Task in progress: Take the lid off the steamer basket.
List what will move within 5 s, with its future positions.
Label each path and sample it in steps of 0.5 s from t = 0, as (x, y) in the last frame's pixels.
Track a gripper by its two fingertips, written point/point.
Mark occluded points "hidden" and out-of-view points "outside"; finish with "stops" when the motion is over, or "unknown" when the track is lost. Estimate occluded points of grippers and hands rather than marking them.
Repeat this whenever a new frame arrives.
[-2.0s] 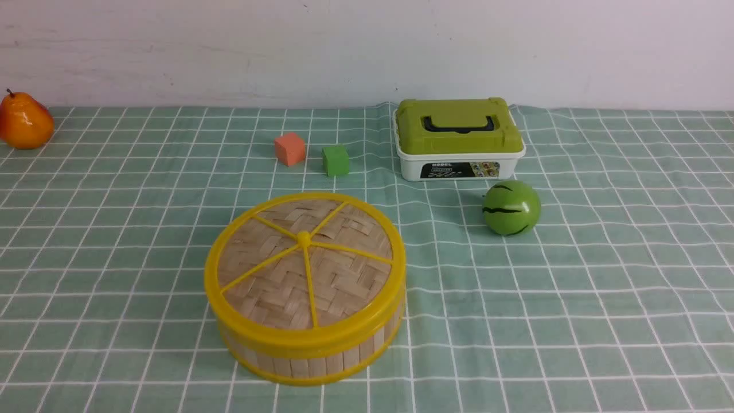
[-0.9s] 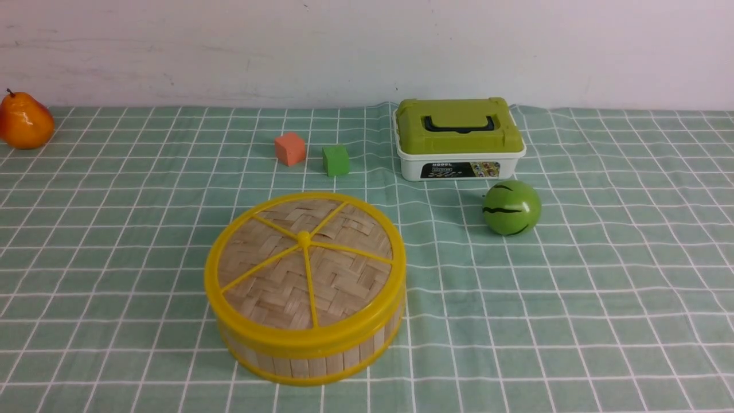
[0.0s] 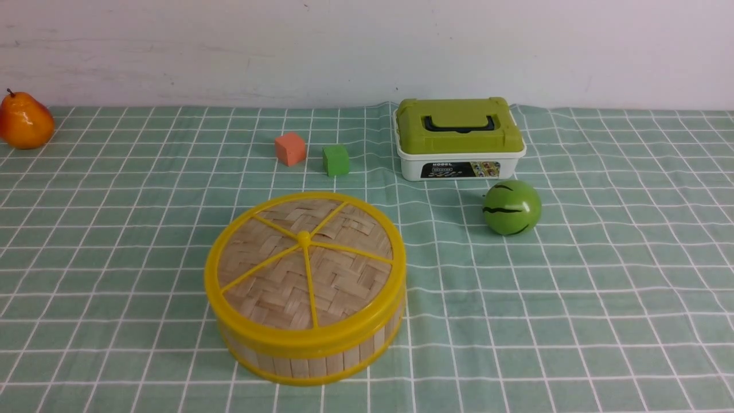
woven steamer lid with yellow rim: (305, 270) (305, 270) (305, 270) (305, 270) (305, 270) (305, 270) (305, 270) (305, 270) (305, 270) (312, 239) (401, 272)
robot's right gripper: outside outside outside outside outside (557, 197)/(558, 196) (308, 201)/(322, 188) (286, 245)/(318, 217) (285, 246)/(302, 232) (302, 198)/(309, 192) (559, 126)/(569, 120)

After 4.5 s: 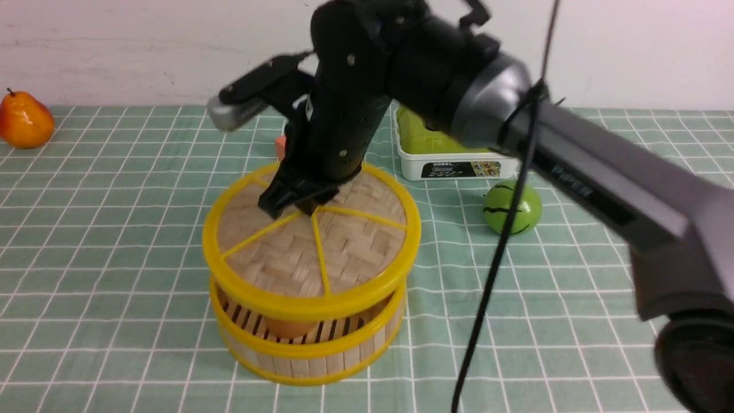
woven steamer lid with yellow rim: (312, 239) (401, 272) (491, 305) (525, 319) stops
robot's right gripper: (302, 198)/(309, 192) (559, 126)/(569, 120) (534, 273)/(542, 269) (508, 284)/(538, 271) (672, 209)/(689, 203) outside outside outside outside stops

